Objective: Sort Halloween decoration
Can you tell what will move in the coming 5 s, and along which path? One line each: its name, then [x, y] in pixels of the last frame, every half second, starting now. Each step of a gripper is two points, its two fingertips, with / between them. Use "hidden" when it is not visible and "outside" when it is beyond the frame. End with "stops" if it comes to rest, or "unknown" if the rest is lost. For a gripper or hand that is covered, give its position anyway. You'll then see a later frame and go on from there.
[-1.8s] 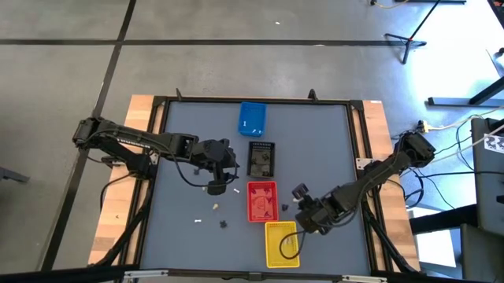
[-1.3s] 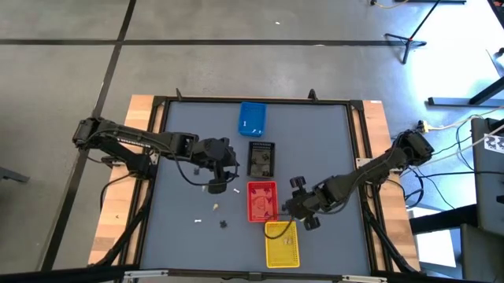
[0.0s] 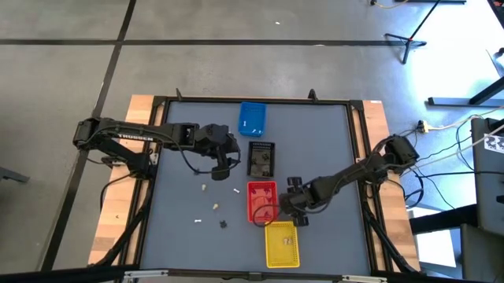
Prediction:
robot's right gripper: [288, 208]/[287, 199] [287, 212]/[285, 202] [285, 210]/[285, 201] [285, 209]/[285, 201] [285, 206]/[285, 204] [285, 205]/[285, 205] [286, 207]/[286, 207] [289, 204]/[289, 204] [291, 192]/[291, 192] [275, 172]/[275, 172] [269, 169]/[269, 169]

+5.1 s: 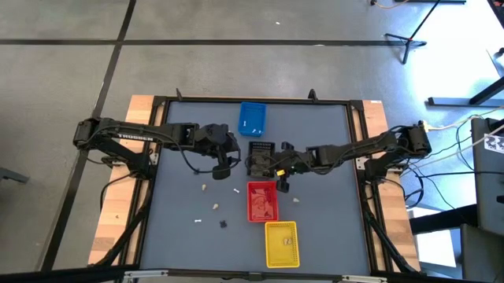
robot's left gripper: [240, 151]/[241, 161] [240, 152]/[240, 161] [239, 152]/[240, 161] [225, 162]/[227, 170] [209, 177]/[214, 182] [199, 183]/[205, 187] [202, 184]/[207, 188] [203, 185]/[209, 189] [202, 187]/[207, 191] stops

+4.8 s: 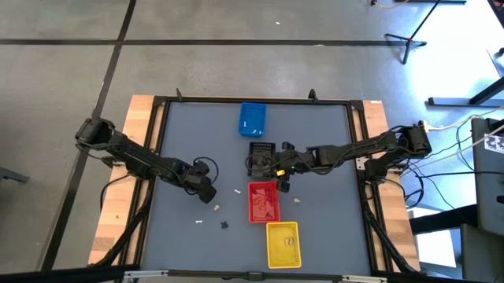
small beige skull: hidden hidden [246, 189] [260, 204] [284, 230] [278, 243] [273, 252] stops
robot's left gripper: [204, 189]/[206, 190] [213, 190]/[215, 192] [241, 185]/[241, 186] [265, 212]/[264, 215] [284, 231]/[284, 234] [285, 236]/[283, 242] [286, 227]/[284, 238] [261, 205]/[261, 215] [234, 215]/[233, 226] [205, 214]/[205, 224] [197, 216]/[197, 226]
robot's right gripper: [269, 172]/[270, 165] [269, 172]/[270, 165] [268, 172]/[269, 165] [268, 172]/[270, 165] [269, 170]/[270, 164] [269, 170]/[270, 163] [274, 168]/[275, 161] [280, 167]/[281, 160] stops

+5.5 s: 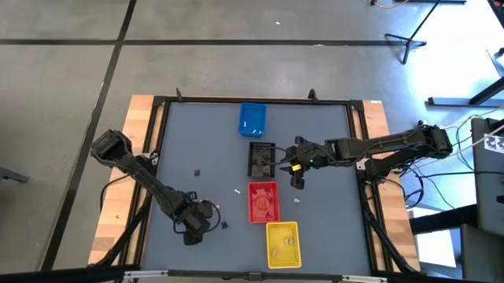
robot's left gripper: [196, 218]/[197, 228] [196, 218]/[197, 227] [196, 214]/[196, 223] [197, 216]/[198, 226] [196, 217]/[197, 224] [196, 219]/[197, 223] [197, 220]/[197, 221] [200, 222]/[200, 223] [210, 218]/[210, 218] [218, 206]/[218, 206] [222, 195]/[222, 195]

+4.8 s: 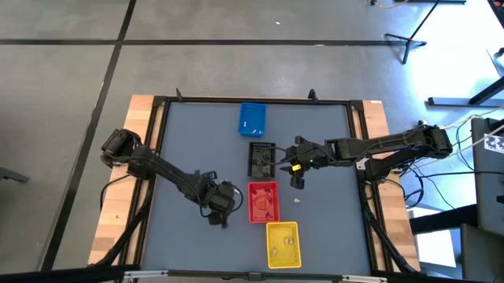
robot's left gripper: [221, 199]/[221, 199] [224, 191]/[224, 191] [226, 181]/[226, 181] [229, 168]/[229, 168] [237, 156]/[237, 156] [242, 143]/[242, 143] [242, 140]/[242, 140] [242, 142]/[243, 143] [241, 139]/[244, 143] stops

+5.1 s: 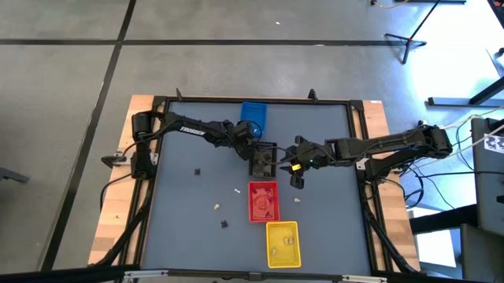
robot's left gripper: [242, 137]/[245, 141] [241, 138]/[243, 140] [242, 139]/[242, 139] [243, 141]/[243, 141] [245, 144]/[245, 144] [245, 142]/[245, 142] [250, 122]/[250, 122] [252, 127]/[253, 128] [241, 157]/[242, 163] [241, 178]/[238, 186] [240, 188]/[236, 195]

